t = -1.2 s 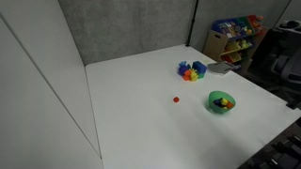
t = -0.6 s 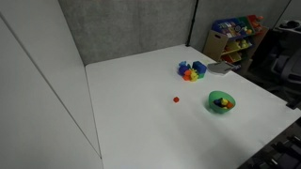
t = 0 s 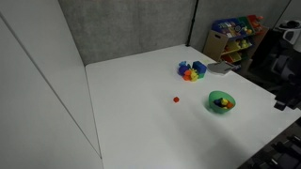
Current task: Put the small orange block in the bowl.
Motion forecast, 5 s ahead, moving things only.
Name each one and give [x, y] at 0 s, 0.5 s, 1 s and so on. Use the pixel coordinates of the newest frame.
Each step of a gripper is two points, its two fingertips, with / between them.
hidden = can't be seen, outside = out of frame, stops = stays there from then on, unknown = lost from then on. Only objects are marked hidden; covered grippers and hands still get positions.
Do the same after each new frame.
small orange block: [176, 100] [176, 100] [176, 100] [176, 100] [176, 100] [176, 100] [176, 100] [176, 100] [177, 99] [180, 95] [187, 87]
gripper: [295, 96]/[280, 109] [257, 93]/[242, 103] [233, 90]/[219, 97] [213, 92]/[201, 98] [199, 91]/[188, 96] [192, 94]/[181, 99] [187, 95]/[176, 100] [184, 96]/[174, 100] [180, 98]/[176, 99] [182, 94]/[178, 95] [188, 86]/[185, 87]

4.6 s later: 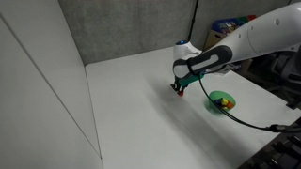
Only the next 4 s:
small orange block: [181, 93] [189, 86] [206, 85] [217, 93] [220, 98] [214, 99] stops
gripper: [183, 92]/[179, 93] [191, 85]/[187, 86] [209, 83]/[205, 84] [226, 88]/[222, 89] [235, 89]/[223, 93] [239, 79]/[224, 85] [250, 69]/[233, 75] [267, 60]/[250, 64] [285, 42]/[270, 47]

